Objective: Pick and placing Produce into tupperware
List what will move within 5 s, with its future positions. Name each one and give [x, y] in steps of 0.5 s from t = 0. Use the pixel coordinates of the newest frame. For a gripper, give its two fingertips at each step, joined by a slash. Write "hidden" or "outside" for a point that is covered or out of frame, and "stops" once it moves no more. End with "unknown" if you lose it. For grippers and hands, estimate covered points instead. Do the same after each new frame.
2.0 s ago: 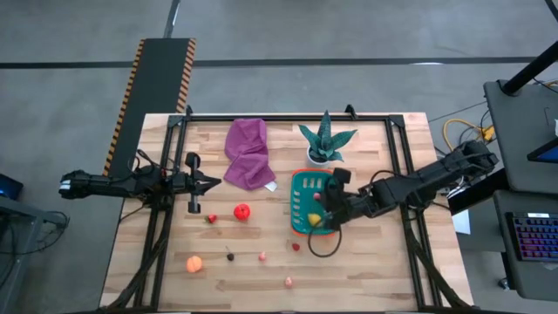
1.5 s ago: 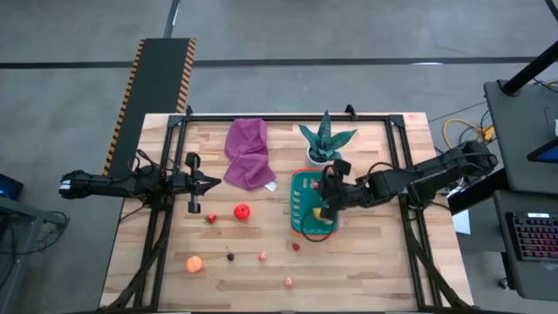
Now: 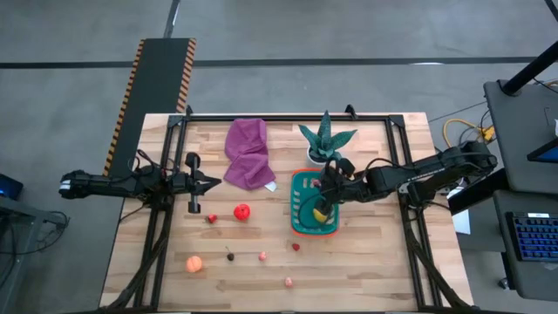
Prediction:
pink strawberry: [316, 183] [316, 183] [309, 185] [305, 190] [304, 195] [303, 200] [303, 200] hidden hidden hidden hidden
robot's right gripper: [316, 184]/[318, 181] [316, 185]/[318, 182] [310, 188]/[312, 185] [306, 192]/[308, 189] [306, 194]/[308, 191] [305, 194]/[307, 191] [303, 194]/[305, 190] [301, 194]/[305, 189] [300, 192]/[304, 187] [288, 217]/[291, 202] [295, 249]/[294, 232]

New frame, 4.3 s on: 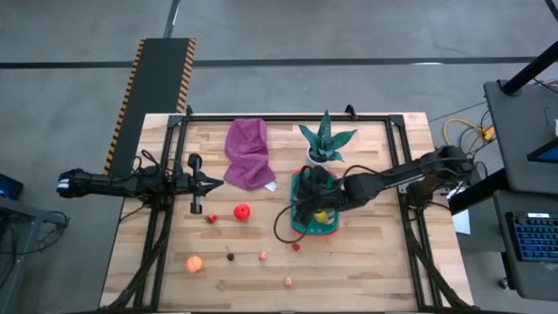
yellow lemon: [320, 215] [319, 216] [319, 217] [318, 217] [316, 218] [320, 215] [317, 219] [318, 217] [312, 221] [303, 213] [303, 211]
robot's right gripper: [292, 200]/[296, 190] [293, 241]/[293, 224] [294, 260]/[293, 243] [291, 265]/[292, 250] [292, 261]/[294, 247] [290, 261]/[295, 248] [290, 257]/[295, 245] [294, 253]/[300, 242] [293, 255]/[299, 243] [292, 261]/[299, 249] [298, 266]/[306, 255]

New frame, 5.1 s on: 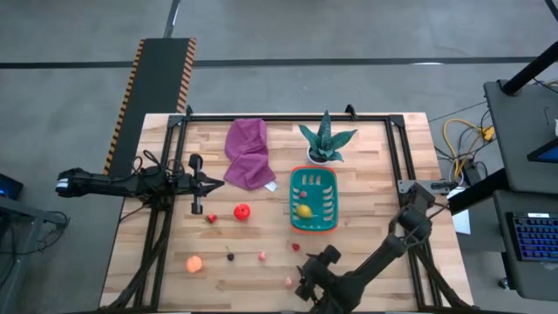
yellow lemon: [303, 211] [305, 216] [308, 219] [308, 218] [307, 215] [314, 215] [320, 212] [315, 214] [311, 214] [313, 214] [316, 214]
robot's right gripper: [298, 264]/[306, 254] [297, 258]/[305, 249] [292, 255]/[303, 243] [289, 247]/[301, 236] [290, 246]/[300, 237] [291, 247]/[298, 241] [293, 246]/[296, 243] [293, 247]/[295, 244] [290, 246]/[293, 243] [291, 246]/[293, 242] [293, 254]/[295, 250]

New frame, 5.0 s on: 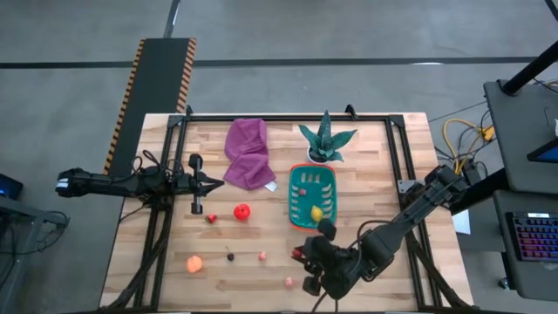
dark red strawberry: [297, 253] hidden hidden hidden hidden hidden hidden hidden hidden [312, 194] [312, 194]
robot's right gripper: [293, 254]/[295, 250] [305, 249]/[306, 244] [304, 220]/[306, 216] [306, 193]/[308, 190] [312, 187]/[315, 184] [312, 189]/[315, 187] [312, 188]/[314, 185] [312, 187]/[315, 183] [295, 191]/[301, 183] [283, 246]/[289, 222] [299, 287]/[299, 261]

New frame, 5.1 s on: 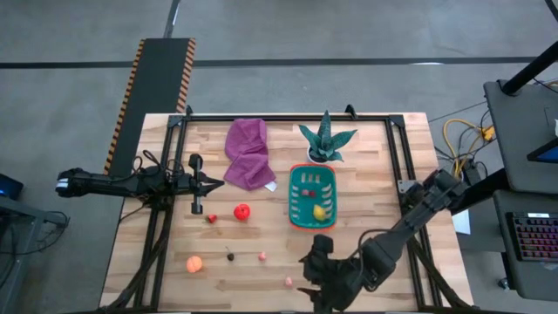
robot's right gripper: [298, 287]/[299, 262] [295, 289]/[298, 267] [292, 291]/[297, 271] [288, 290]/[293, 269] [287, 289]/[292, 269] [286, 291]/[291, 272] [287, 288]/[291, 276] [289, 285]/[290, 281] [290, 285]/[291, 282] [291, 271]/[292, 267] [293, 272]/[293, 267]

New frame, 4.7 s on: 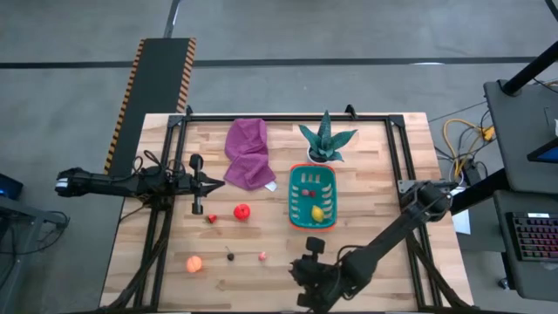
pink strawberry: hidden hidden hidden [309, 283] [313, 241] [307, 249] [304, 257] [304, 260] [304, 259] [299, 257] [301, 251]
robot's right gripper: [290, 269]/[291, 265] [294, 287]/[294, 282] outside [300, 285]/[300, 283] [316, 228]/[318, 226] [298, 272]/[298, 270] [302, 252]/[303, 250] [299, 259]/[300, 256] [302, 245]/[303, 243] [298, 255]/[298, 252] [299, 245]/[300, 243]

